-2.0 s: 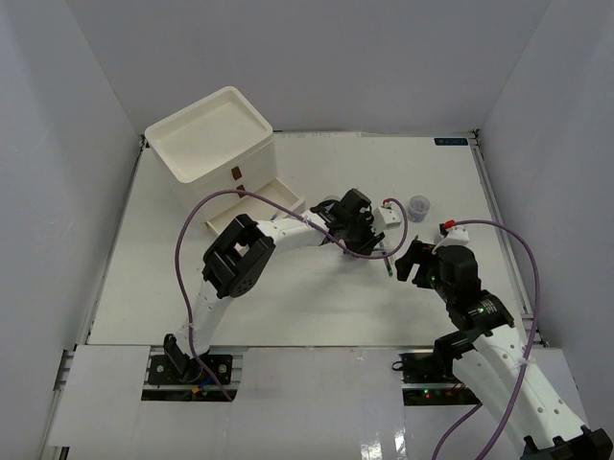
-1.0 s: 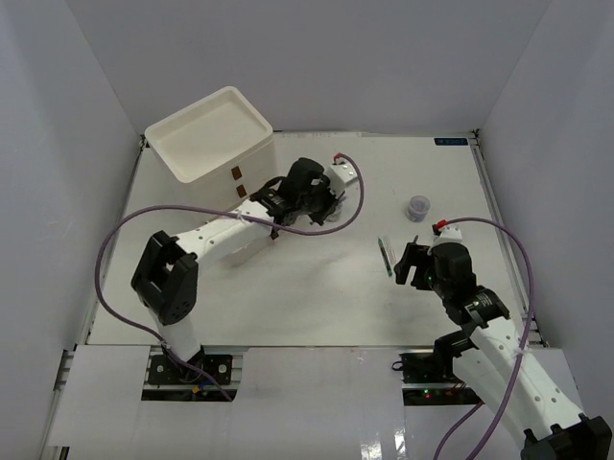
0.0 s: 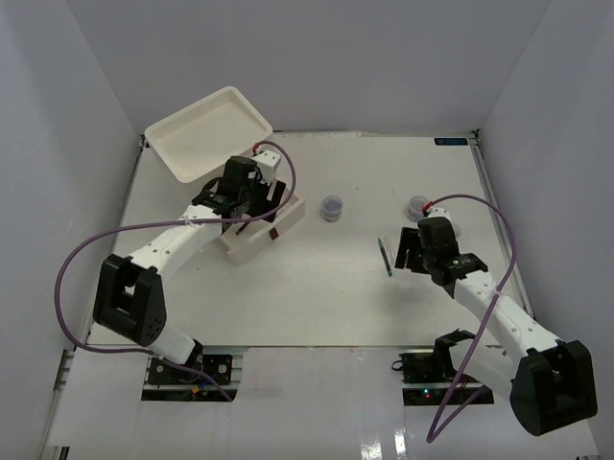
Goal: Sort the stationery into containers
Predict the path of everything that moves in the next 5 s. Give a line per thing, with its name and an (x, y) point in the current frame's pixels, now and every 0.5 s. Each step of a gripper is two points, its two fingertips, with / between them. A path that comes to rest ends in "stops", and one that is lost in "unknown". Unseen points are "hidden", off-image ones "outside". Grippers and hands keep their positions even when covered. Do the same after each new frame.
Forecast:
black pen: hidden hidden (412, 252) (396, 237) (379, 222) (368, 220) (368, 221) (367, 223) (342, 216) (296, 213) (291, 223)
robot's left gripper: (249, 197)/(275, 209) (241, 190)/(272, 199) (240, 190)/(271, 198) (260, 197)/(288, 201) (324, 220)/(347, 222) (356, 212)/(380, 214) (365, 212)/(384, 214) (372, 219)/(376, 219) (357, 218)/(359, 219) (301, 208)/(303, 210) (300, 227)/(302, 229)
robot's right gripper: (398, 258)/(423, 261) (404, 256)/(420, 260) (408, 256)/(415, 258) (413, 250)/(414, 250) (383, 223)/(384, 222) (370, 227)/(370, 227) (369, 228)/(370, 228) (368, 232)/(369, 231) (361, 240)/(381, 232) (373, 239)/(398, 236) (385, 252)/(400, 252)

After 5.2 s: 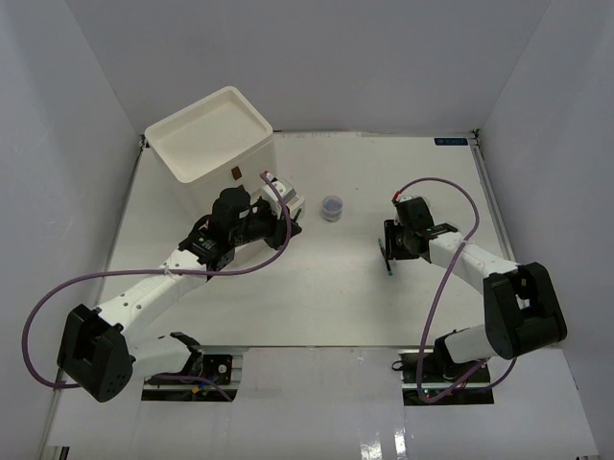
black pen: (292, 227) (292, 227) (293, 228) (297, 231) (310, 220) (310, 218) stops
clear pen cap: hidden hidden hidden hidden (367, 169) (341, 162) (319, 168) (311, 174) (308, 177) (307, 182) (308, 186)
robot's left gripper: (299, 226)/(301, 228) (299, 226)/(301, 228) (300, 227)/(302, 229) (304, 230)/(306, 233) (324, 216)/(326, 218) (321, 216)/(323, 219) stops
robot's right gripper: (386, 254)/(398, 254) (390, 257)/(397, 256) (389, 256)/(396, 256) (394, 249)/(398, 249) (376, 190)/(380, 189) (336, 163)/(338, 162) (316, 168)/(318, 166) (309, 177)/(311, 175) (305, 179)/(308, 177) (305, 183)/(307, 181) (307, 188)/(309, 186)

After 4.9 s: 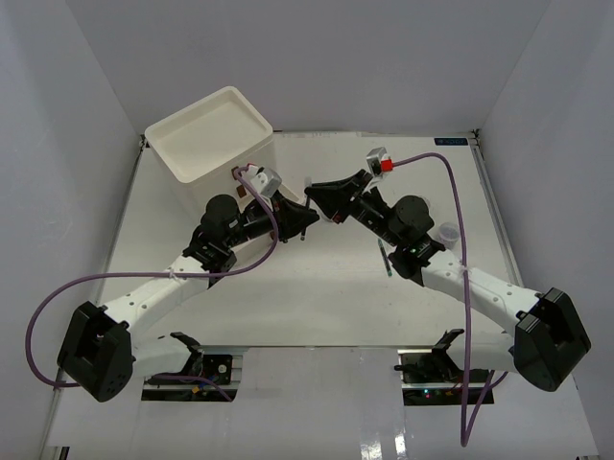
black pen: (305, 217) (306, 219) (306, 216) (304, 215) (303, 215) (303, 216) (304, 220) (306, 223) (308, 225) stops
clear pen cap: (308, 185) (308, 190) (308, 188) (307, 190) (306, 193) (305, 195) (308, 200) (311, 204) (314, 206) (315, 207) hidden
robot's left gripper: (317, 213)/(318, 215) (317, 216)/(319, 218) (318, 212)/(320, 214) (318, 212)/(319, 215) (316, 214)/(317, 217) (316, 215)/(317, 218) (317, 221)/(318, 224) (320, 224)/(320, 227) (320, 227)/(321, 230) stops
robot's right gripper: (307, 187)/(309, 185) (306, 191)/(308, 190) (306, 188)/(308, 186) (306, 191)/(308, 189) (301, 198)/(305, 193) (302, 210)/(314, 195) (308, 224)/(326, 196) (309, 209)/(326, 172) (300, 209)/(312, 177) (299, 206)/(310, 178) (302, 200)/(306, 189)

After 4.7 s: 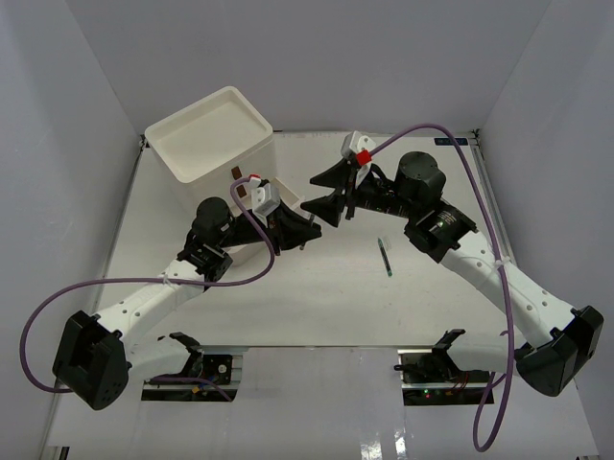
black pen: (309, 228) (309, 229) (309, 230) (306, 231) (301, 234) stops
robot's left gripper: (321, 230)/(322, 233) (321, 230)/(322, 233) (321, 231)/(321, 233) (319, 232)/(320, 234) (313, 233)/(314, 235) (309, 232)/(310, 234) (308, 231)/(308, 233) (308, 228)/(308, 230) stops
robot's right gripper: (300, 203)/(309, 180) (301, 201)/(304, 192) (300, 206)/(301, 201) (298, 207)/(299, 203) (293, 211)/(294, 206) (288, 211)/(289, 207) (286, 211)/(287, 207) (286, 210)/(288, 206) (286, 212)/(287, 208) (289, 207)/(291, 202) (289, 208)/(291, 203)

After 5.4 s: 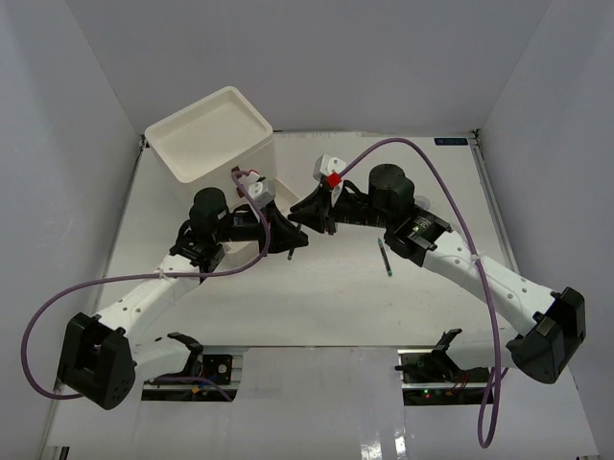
black pen: (296, 239) (296, 243) (296, 243) (296, 241) (298, 237) (298, 235) (294, 216) (286, 209) (264, 209) (256, 210) (249, 216)
clear pen cap: hidden hidden (304, 219) (305, 218) (306, 216) (305, 214) (296, 195) (293, 187) (277, 192) (271, 195) (263, 200)
robot's left gripper: (308, 237)/(308, 239) (307, 241)/(308, 244) (308, 239)/(308, 242) (309, 239)/(309, 241) (310, 235)/(311, 237) (310, 232)/(310, 234) (305, 216)/(307, 219) (297, 205)/(299, 207) (267, 208)/(269, 210) (256, 203)/(263, 209) (258, 175)/(279, 189)
robot's right gripper: (288, 219)/(289, 214) (289, 226)/(291, 218) (289, 232)/(293, 220) (290, 231)/(300, 207) (291, 226)/(307, 197) (292, 229)/(308, 200) (282, 236)/(294, 207) (325, 231)/(350, 205) (341, 258)/(366, 237) (345, 277)/(368, 256) (352, 272)/(380, 256)

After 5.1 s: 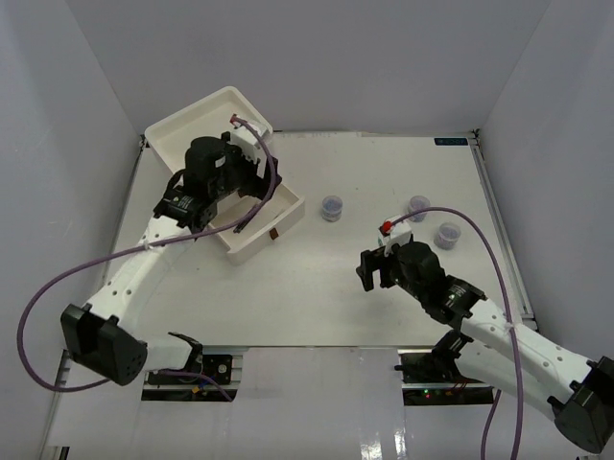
green pen: (385, 257) (385, 257) (384, 257) (382, 254) (362, 236) (340, 220) (338, 220) (336, 222) (319, 222) (297, 222) (294, 222)
robot's left gripper: (253, 162)/(281, 178) (254, 210)/(280, 222) (252, 204)/(279, 213) (266, 212)/(289, 220) (300, 232)/(319, 236) (330, 223)/(351, 224) (339, 219)/(348, 220) (344, 221)/(347, 221) (308, 204)/(310, 205) (301, 220)/(303, 222) (299, 223)/(301, 225)
robot's right gripper: (357, 268)/(385, 257) (381, 268)/(399, 265) (383, 266)/(394, 264) (388, 269)/(389, 269) (364, 245)/(365, 244) (341, 238)/(342, 237) (340, 237)/(341, 237) (338, 241)/(346, 238) (354, 243)/(384, 237) (380, 235)/(404, 231) (383, 238)/(394, 236)

